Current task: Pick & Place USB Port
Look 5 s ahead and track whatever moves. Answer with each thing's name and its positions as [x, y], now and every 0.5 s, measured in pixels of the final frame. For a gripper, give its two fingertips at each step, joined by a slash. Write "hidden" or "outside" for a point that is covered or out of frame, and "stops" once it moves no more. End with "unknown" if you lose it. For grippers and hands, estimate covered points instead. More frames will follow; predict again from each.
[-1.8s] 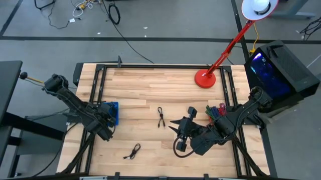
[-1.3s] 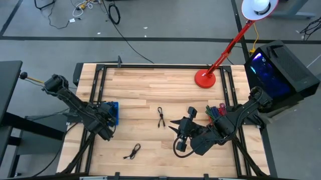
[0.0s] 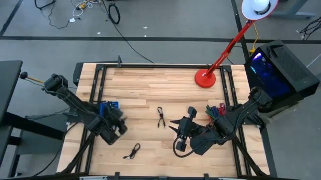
black coiled USB cable: [133, 152] [133, 152] [133, 152] [133, 151] [133, 151] [136, 152] [138, 154] [139, 153] [139, 151] [139, 150] [140, 147]
robot's left gripper: [123, 112]/[127, 116] [131, 135]/[133, 140] [131, 144]/[133, 149] [134, 144]/[135, 149] [135, 144]/[137, 149] [137, 146]/[137, 146] [135, 133]/[135, 133] [133, 152]/[132, 155] [137, 152]/[136, 159] [138, 150]/[138, 153] [139, 147]/[139, 148]
robot's right gripper: [169, 126]/[170, 122] [166, 129]/[168, 125] [166, 129]/[168, 125] [166, 129]/[168, 125] [166, 130]/[168, 126] stops

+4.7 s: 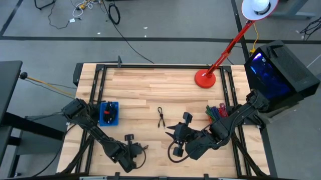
black coiled USB cable: [139, 149] [130, 138] [113, 118] [109, 110] [110, 110] stops
robot's left gripper: [139, 149]/[139, 150] [132, 136]/[132, 136] [115, 116]/[115, 116] [113, 108]/[114, 109] [112, 110]/[112, 110] [113, 110]/[115, 111] [118, 107]/[122, 109] [141, 111]/[144, 114] [152, 110]/[154, 112] [156, 110]/[159, 113] [156, 108]/[160, 111]
robot's right gripper: [166, 132]/[167, 128] [166, 132]/[167, 128] [165, 135]/[166, 131] [164, 138]/[165, 133] [164, 138]/[165, 134] stops

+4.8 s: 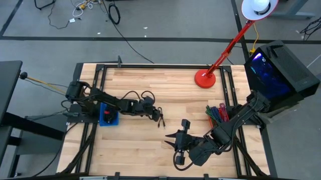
black coiled USB cable: [161, 117] [161, 117] [161, 116] [154, 116] [137, 118] hidden hidden hidden hidden hidden hidden
robot's left gripper: [156, 108]/[160, 112] [156, 107]/[161, 111] [159, 108]/[163, 110] [162, 113]/[163, 113] [148, 118]/[148, 118] [122, 110]/[122, 110] [109, 102]/[109, 102] [108, 101]/[109, 102] [107, 100]/[109, 101] [107, 99]/[111, 100] [107, 97]/[113, 100]

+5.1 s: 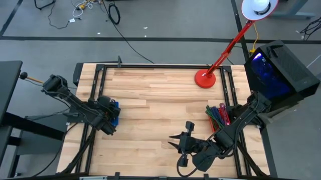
robot's left gripper: [107, 98]/[113, 100] [106, 100]/[112, 103] [111, 100]/[117, 103] [112, 96]/[118, 99] [112, 95]/[117, 98] [118, 92]/[123, 95] [125, 91]/[131, 95] [131, 85]/[137, 90] [145, 86]/[148, 92] [139, 94]/[140, 100] [137, 93]/[138, 99]
robot's right gripper: [168, 142]/[169, 137] [168, 140]/[169, 136] [166, 138]/[167, 134] [166, 139]/[167, 135] [165, 139]/[166, 135] [165, 138]/[167, 134] [173, 99]/[176, 96] [151, 91]/[152, 88] [155, 91]/[155, 88] [181, 89]/[181, 86] [190, 98]/[190, 96]

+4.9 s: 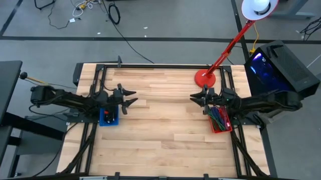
robot's left gripper: [137, 92]/[139, 98] [132, 95]/[134, 101] [126, 93]/[128, 99] [121, 90]/[123, 96] [120, 89]/[123, 95] [120, 89]/[123, 94] [120, 89]/[123, 94] [124, 89]/[126, 94] stops
robot's right gripper: [190, 97]/[190, 95] [191, 99]/[192, 97] [195, 99]/[195, 96] [199, 100]/[199, 97] [204, 100]/[203, 97] [203, 98]/[203, 95] [202, 97]/[202, 95] [202, 98]/[202, 96] [202, 102]/[202, 100] stops

